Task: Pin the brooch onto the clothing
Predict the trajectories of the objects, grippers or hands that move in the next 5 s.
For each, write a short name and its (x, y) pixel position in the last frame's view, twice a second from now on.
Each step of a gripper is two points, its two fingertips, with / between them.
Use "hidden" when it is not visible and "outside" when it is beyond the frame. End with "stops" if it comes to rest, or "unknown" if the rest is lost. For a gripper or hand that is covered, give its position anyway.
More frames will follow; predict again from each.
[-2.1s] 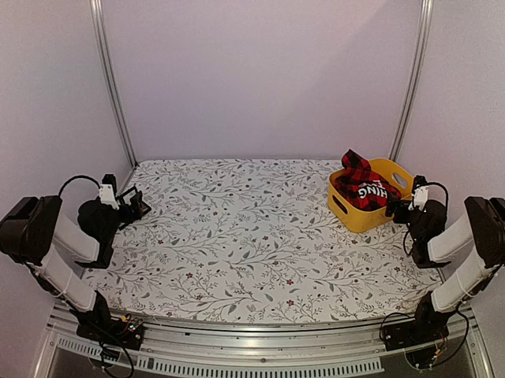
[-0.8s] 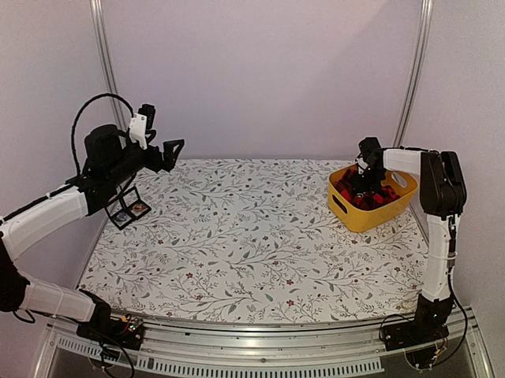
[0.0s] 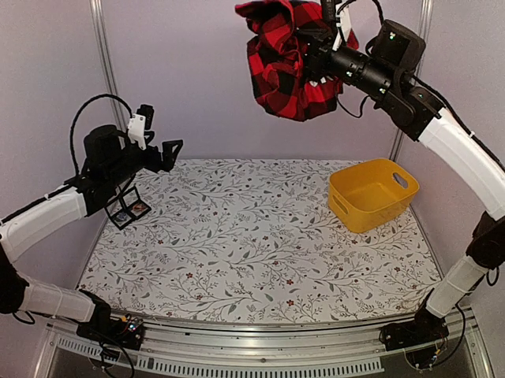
red and black plaid shirt: (294, 61) (246, 176) (248, 221) stops
yellow plastic basket: (372, 195) (372, 195) (378, 191) (388, 186) (387, 187) (387, 186) (387, 186) (385, 184) (379, 177) (385, 177) (385, 177)
robot's left gripper: (155, 134)/(182, 143) (142, 144)/(171, 153) (149, 152)/(177, 162) (152, 150)/(179, 161) (155, 150)/(181, 162) (155, 151)/(181, 162) (159, 156)/(185, 168) stops
robot's right gripper: (284, 37)/(285, 36) (243, 177)/(258, 165) (308, 218)/(331, 214) (369, 205)/(394, 209) (360, 134)/(382, 141) (380, 170)/(397, 175) (415, 177)/(436, 188) (410, 189)/(413, 190) (404, 161)/(404, 161) (408, 157)/(421, 153) (321, 157)/(333, 151)

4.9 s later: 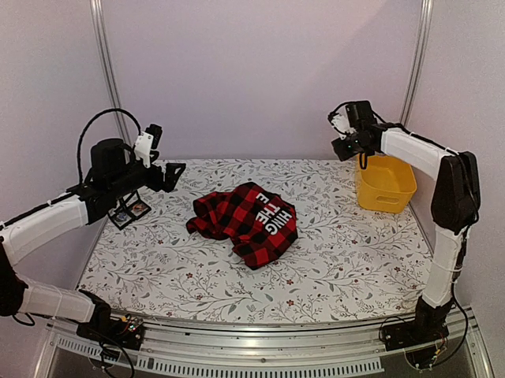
red and black plaid shirt: (248, 221) (248, 221) (248, 221) (248, 221) (240, 216) (251, 169) (257, 131) (267, 146) (268, 143) (254, 198) (257, 207)
yellow plastic basket: (385, 177) (389, 177) (398, 176) stops
robot's left gripper: (160, 155)/(186, 167) (161, 155)/(186, 167) (169, 158)/(191, 170) (188, 194)/(210, 204) (202, 196)/(213, 201) (203, 123)/(203, 123) (186, 89)/(186, 89) (219, 94)/(219, 94) (210, 119)/(210, 119) (194, 227)/(196, 227) (190, 243)/(199, 246)
robot's right gripper: (339, 151)/(350, 145) (349, 189)/(358, 184) (347, 174)/(358, 169) (267, 218)/(290, 202) (262, 243)/(270, 237) (296, 133)/(297, 133) (303, 87)/(305, 87) (311, 80)/(313, 80) (306, 111)/(307, 110) (265, 201)/(275, 186) (322, 197)/(345, 197)

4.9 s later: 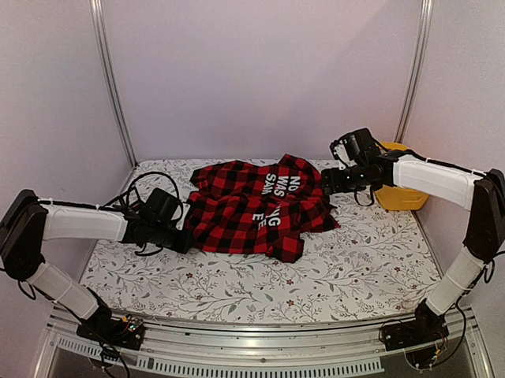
red and black plaid shirt: (257, 207) (256, 208) (254, 208) (281, 208) (289, 212) (290, 213) (290, 213) (288, 212) (284, 208) (276, 169) (284, 119)
robot's left gripper: (190, 242)/(196, 244) (187, 228)/(205, 234) (177, 232)/(198, 232) (181, 236)/(202, 237) (213, 231)/(229, 241) (241, 240)/(251, 258) (242, 249)/(249, 267) (241, 252)/(241, 252) (204, 228)/(204, 228) (189, 162)/(189, 162) (178, 65)/(178, 65)
robot's right gripper: (317, 187)/(339, 185) (325, 216)/(343, 222) (317, 206)/(317, 206) (359, 141)/(359, 141) (321, 154)/(333, 153) (337, 173)/(357, 170) (356, 205)/(369, 204) (355, 214)/(356, 214) (367, 202)/(367, 202) (337, 130)/(337, 130) (368, 30)/(368, 30)

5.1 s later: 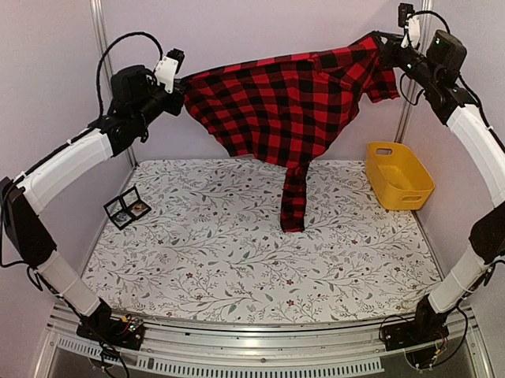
red and black plaid shirt: (288, 106) (271, 208) (270, 230) (268, 239) (268, 240) (269, 244) (271, 260) (271, 264) (271, 264) (271, 264) (272, 258)
robot's left gripper: (180, 83)/(180, 83) (184, 235)/(184, 235) (176, 260)/(177, 260) (157, 236)/(173, 235) (181, 245)/(197, 247) (188, 264)/(203, 266) (173, 273)/(191, 277) (163, 194)/(187, 193) (180, 190)/(201, 186) (190, 200)/(208, 196) (201, 202)/(201, 202)
robot's right gripper: (373, 35)/(373, 35) (337, 205)/(337, 205) (349, 279)/(351, 279) (354, 239)/(369, 242) (357, 232)/(367, 234) (366, 239)/(367, 240) (376, 235)/(385, 239) (352, 151)/(372, 155) (316, 161)/(334, 161) (300, 191)/(310, 189) (305, 185)/(305, 185)

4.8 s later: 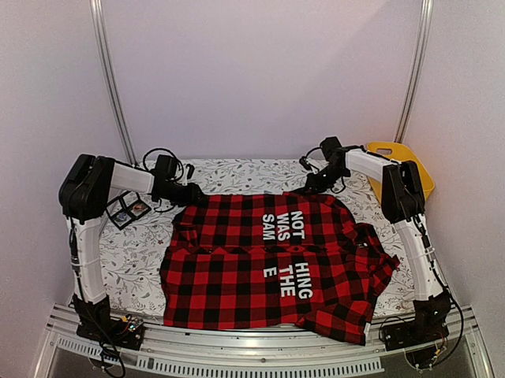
red and black plaid shirt: (271, 265) (273, 245) (274, 245) (274, 246) (274, 246) (275, 249) (275, 253) stops
robot's left gripper: (197, 200)/(205, 199) (192, 191)/(192, 191) (193, 191)/(193, 191) (195, 189)/(197, 189) (188, 184)/(196, 184) (208, 184)/(214, 185) (205, 188)/(211, 189) (200, 170)/(208, 171) (198, 193)/(205, 194) (188, 200)/(196, 201) (192, 168)/(205, 171)
robot's right gripper: (303, 193)/(303, 193) (317, 147)/(317, 147) (324, 157)/(324, 157) (319, 162)/(331, 162) (331, 170)/(337, 170) (340, 218)/(340, 218) (353, 235)/(353, 235) (325, 161)/(325, 161) (317, 179)/(317, 179) (325, 170)/(326, 170) (359, 163)/(364, 164)

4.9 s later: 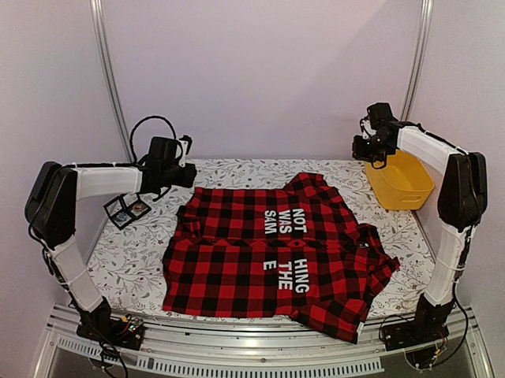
robot's left gripper: (187, 172)/(197, 174) (232, 194)/(247, 206) (202, 231)/(219, 240) (198, 225)/(215, 232) (150, 192)/(173, 189) (133, 205)/(152, 197) (131, 204)/(148, 196) (135, 208)/(151, 201) (143, 209)/(157, 204) stops
robot's right gripper: (353, 156)/(358, 157) (375, 226)/(385, 227) (374, 236)/(374, 236) (373, 229)/(377, 229) (362, 187)/(381, 189) (349, 191)/(368, 191) (347, 193)/(366, 193) stops

